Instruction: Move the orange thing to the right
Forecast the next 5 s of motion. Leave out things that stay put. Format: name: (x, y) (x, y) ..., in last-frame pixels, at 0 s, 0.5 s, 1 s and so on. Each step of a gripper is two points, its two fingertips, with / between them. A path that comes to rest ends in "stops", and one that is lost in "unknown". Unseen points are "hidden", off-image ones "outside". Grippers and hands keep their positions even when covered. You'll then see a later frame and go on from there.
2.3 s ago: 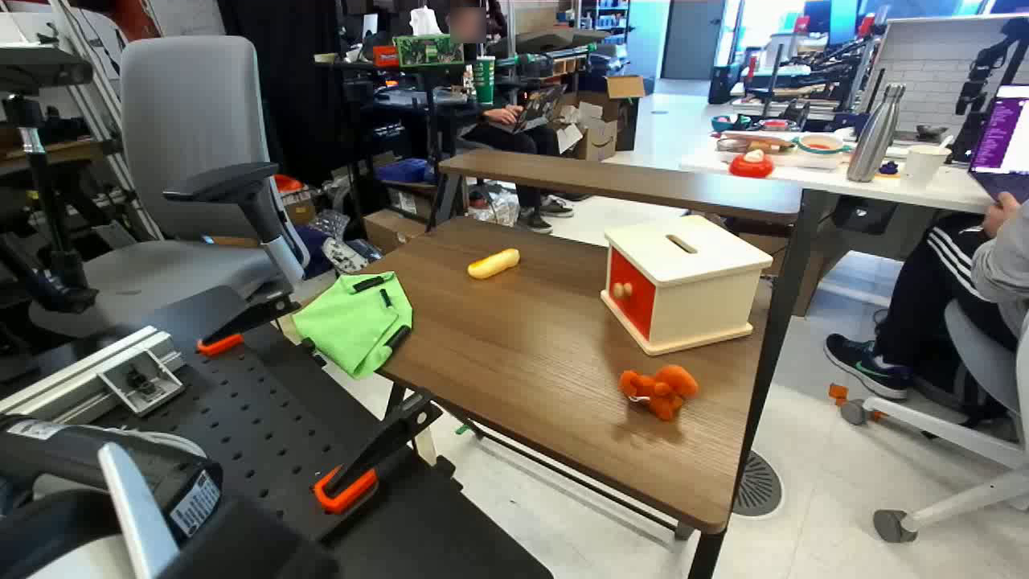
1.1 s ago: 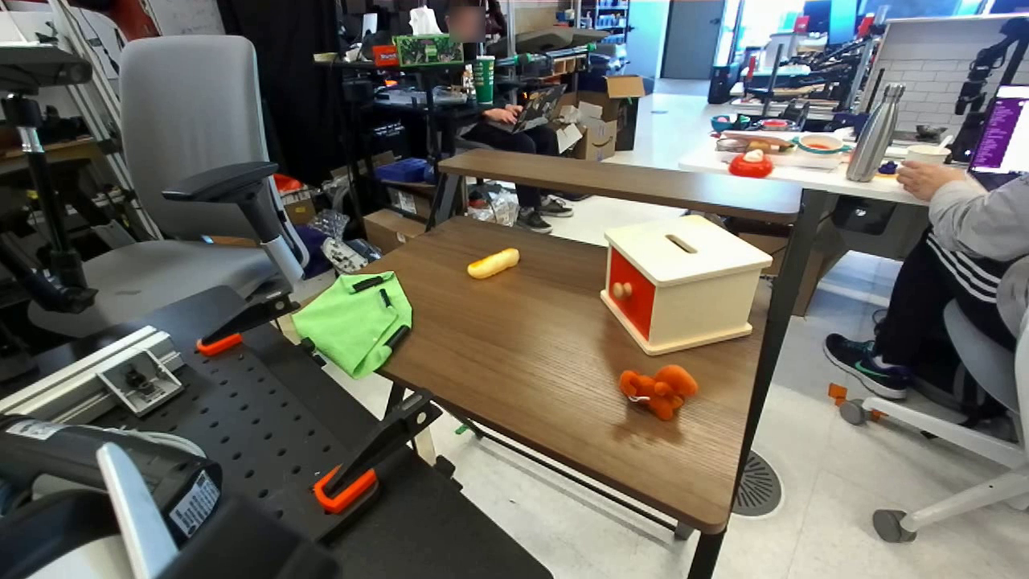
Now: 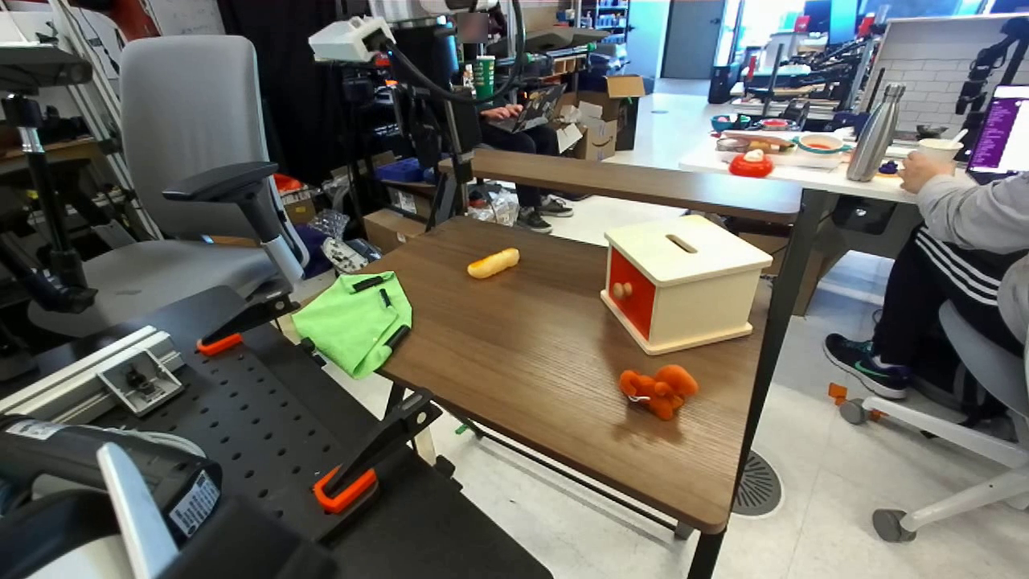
orange-yellow oblong toy: (494, 262) (494, 262) (494, 262) (494, 262) (493, 262) (490, 261) (491, 261) (495, 261) (502, 265) (508, 269) (515, 271)
gripper: (466, 181)/(432, 169) (508, 215)/(479, 201) (526, 248)/(498, 236) (521, 266)/(492, 257) (520, 268)/(489, 260) (515, 261)/(482, 253) (516, 262)/(482, 253) (520, 265)/(486, 257) (528, 272)/(493, 264) stops

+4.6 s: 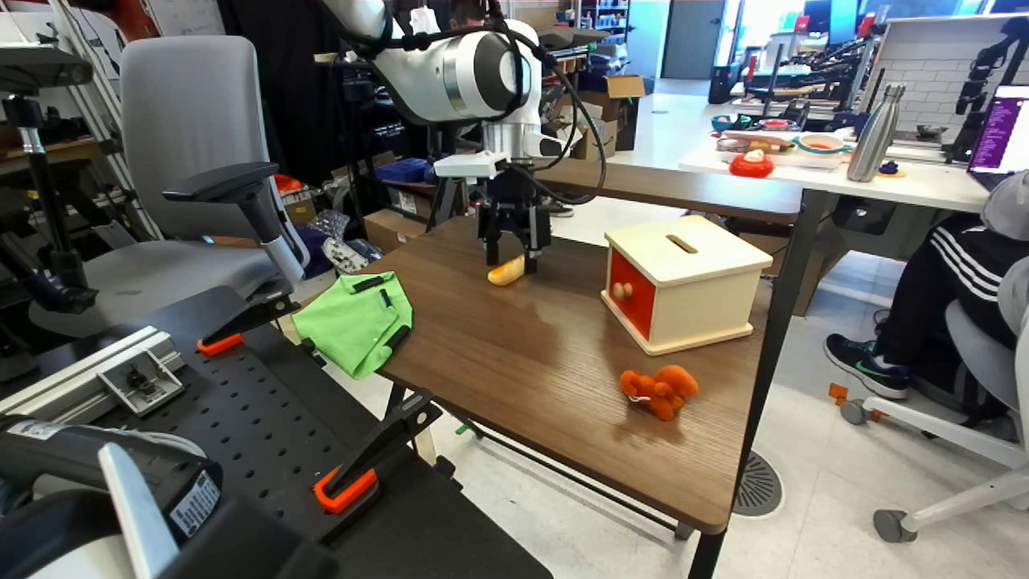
orange-yellow oblong toy: (510, 270) (516, 271) (523, 272) (529, 273) (521, 259) (518, 259) (547, 310) (565, 349) (574, 377) (583, 406) (594, 419)
gripper: (530, 273)/(495, 266) (529, 274)/(494, 266) (531, 284)/(506, 277) (530, 284)/(516, 280) (522, 271)/(508, 268) (515, 269)/(500, 265) (538, 322)/(521, 313) (567, 388)/(549, 372) (561, 421)/(543, 403) (570, 435)/(552, 417) (588, 435)/(569, 418)

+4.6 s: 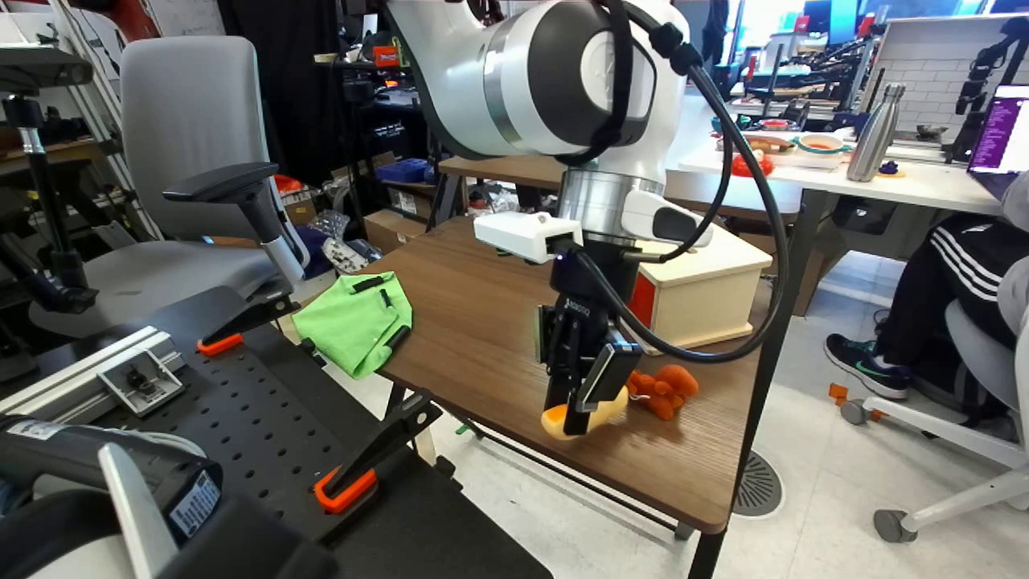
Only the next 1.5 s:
orange-yellow oblong toy: (585, 412) (596, 421) (606, 430) (608, 431)
gripper: (574, 435)/(556, 417) (591, 437)/(572, 420) (610, 447)/(578, 418) (623, 432)/(575, 393)

